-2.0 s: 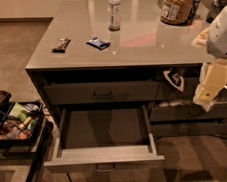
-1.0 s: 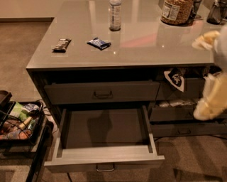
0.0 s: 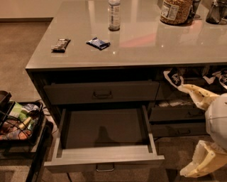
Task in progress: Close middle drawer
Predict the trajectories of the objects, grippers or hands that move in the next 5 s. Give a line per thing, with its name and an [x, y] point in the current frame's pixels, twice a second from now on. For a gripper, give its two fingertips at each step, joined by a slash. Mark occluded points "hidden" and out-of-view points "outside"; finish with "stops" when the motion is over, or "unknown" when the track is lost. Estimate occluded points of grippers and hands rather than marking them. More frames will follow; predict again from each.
robot gripper: [179, 87]/[182, 173] [181, 86]/[182, 168] [180, 88]/[182, 163] [179, 91]/[182, 160] [178, 94]/[182, 156] [167, 109]/[173, 169] [156, 125]/[163, 181] [149, 127]/[157, 181] [132, 136]/[143, 181] [131, 139]/[142, 181] [133, 146]/[143, 181]

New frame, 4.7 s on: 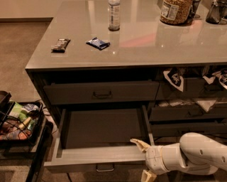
robot gripper: [131, 140]/[142, 181] [135, 148]/[144, 181] [139, 156]/[146, 181] [135, 160]/[142, 181] [133, 168]/[138, 181] [132, 178]/[135, 181] [130, 180]/[132, 181] [129, 178]/[129, 181] [128, 174]/[128, 177] [127, 169]/[127, 172] [125, 162]/[126, 165]

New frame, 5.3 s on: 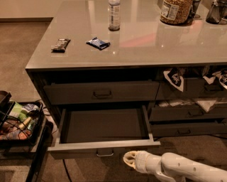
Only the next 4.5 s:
gray drawer with metal handle: [104, 131] [104, 131] [104, 128] [104, 123] [104, 118] [104, 116] [104, 114] [103, 112] stops
robot gripper: [124, 157]/[124, 160] [123, 156]/[124, 158] [122, 150]/[123, 152] [121, 141]/[121, 144] [120, 133]/[120, 135] [119, 127]/[119, 130] [118, 122]/[119, 124] [115, 118]/[115, 121] [117, 121]/[118, 123] [119, 123]/[120, 125]

